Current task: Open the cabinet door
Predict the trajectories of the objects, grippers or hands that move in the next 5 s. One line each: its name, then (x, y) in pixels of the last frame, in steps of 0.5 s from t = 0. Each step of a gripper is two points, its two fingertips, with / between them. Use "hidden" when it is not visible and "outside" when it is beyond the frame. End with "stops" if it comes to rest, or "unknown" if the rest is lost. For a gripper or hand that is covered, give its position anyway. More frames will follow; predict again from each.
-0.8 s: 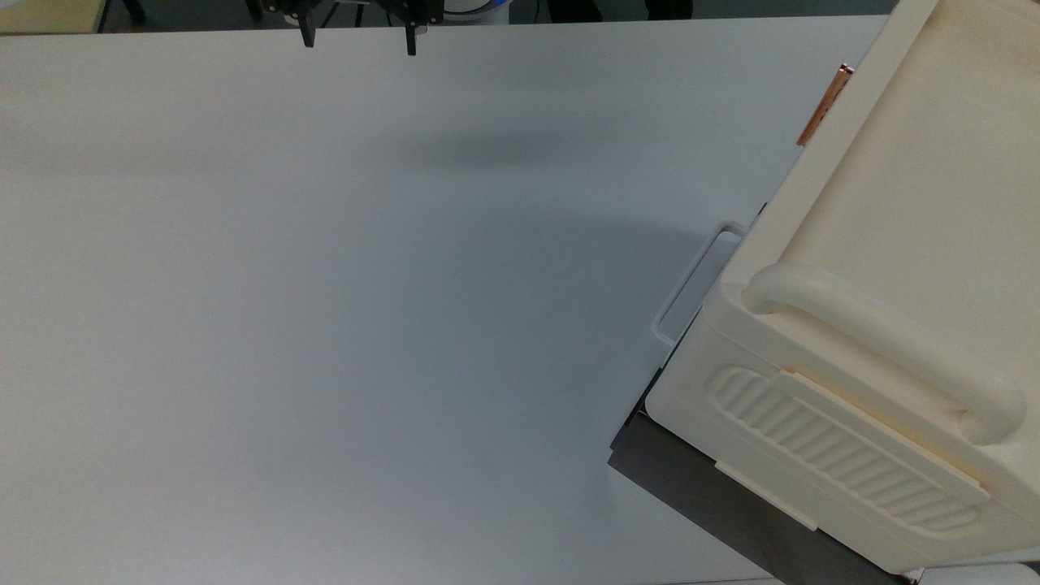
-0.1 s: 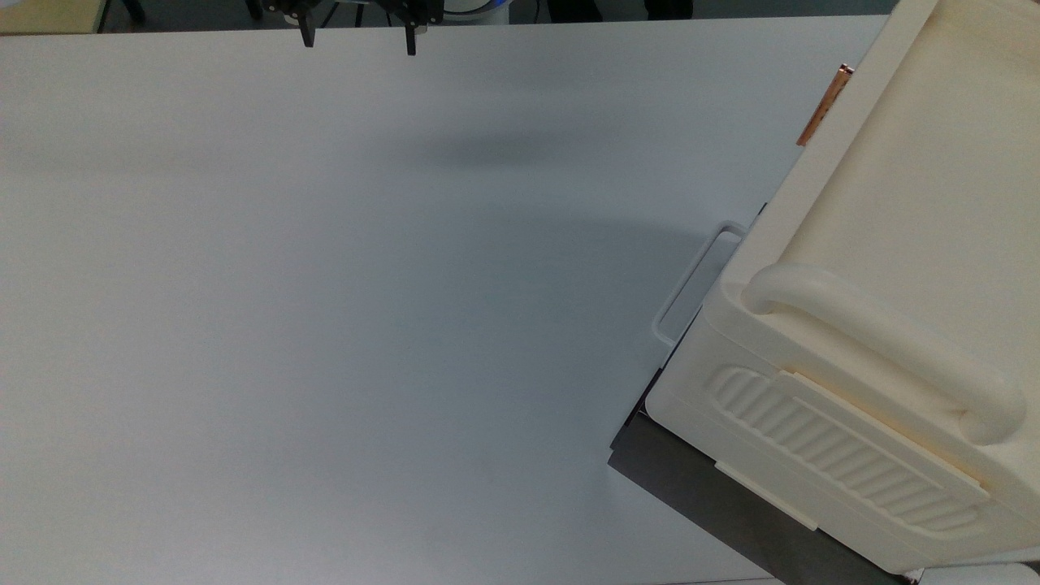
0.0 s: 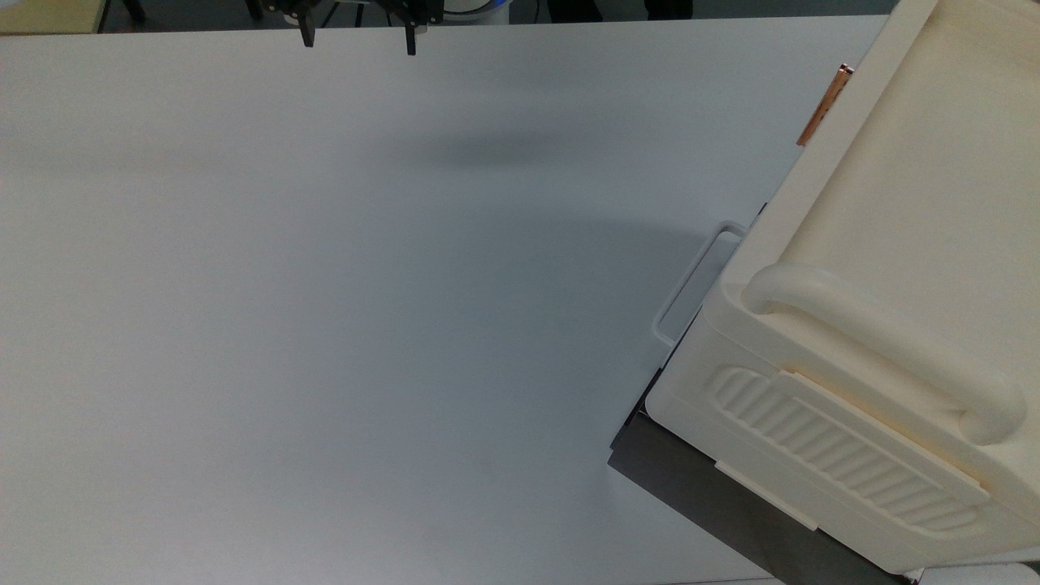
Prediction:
cream cabinet door with copper handle: (777, 201) (777, 201) (777, 201) (777, 201) (777, 201) (777, 201) (777, 201) (771, 200) (736, 191) (697, 184) (691, 184)
gripper: (318, 47)/(411, 54) (368, 50)/(462, 42) (530, 50)/(620, 23) (725, 75)/(799, 32) (790, 108)/(835, 72) (811, 109)/(839, 86) (824, 102)/(844, 85) (828, 98)/(837, 91) (726, 84)/(749, 68) (599, 48)/(683, 7) outside

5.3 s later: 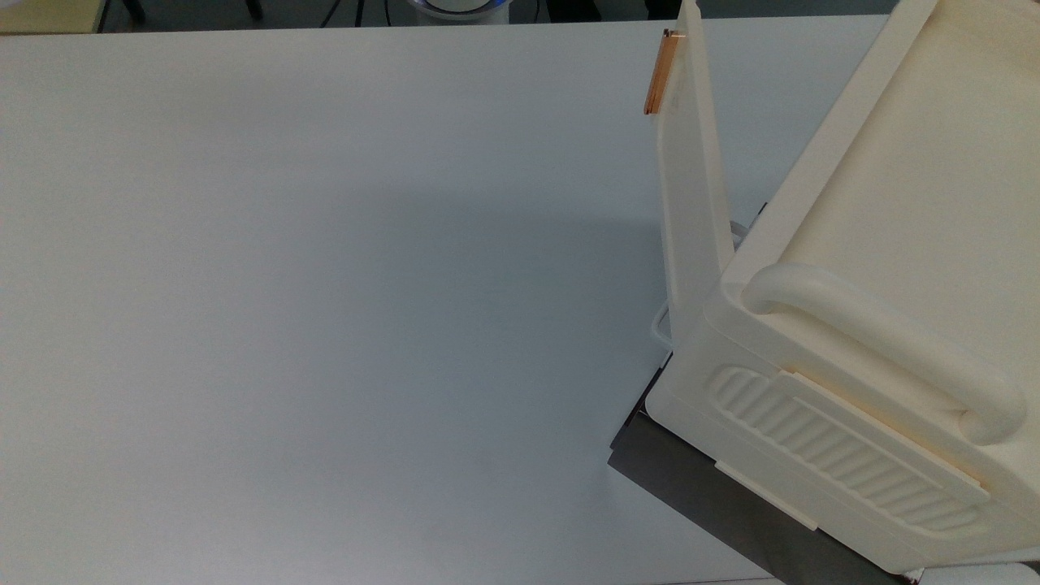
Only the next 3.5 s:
cream cabinet door with copper handle: (691, 184) (691, 184) (636, 198) (581, 229) (559, 249) (550, 262) stops
gripper: outside (724, 24)/outside (646, 67)/(725, 19) (518, 104)/(612, 69) (423, 143)/(528, 117) (387, 162)/(488, 142) (359, 98)/(454, 92) (338, 45)/(435, 48)

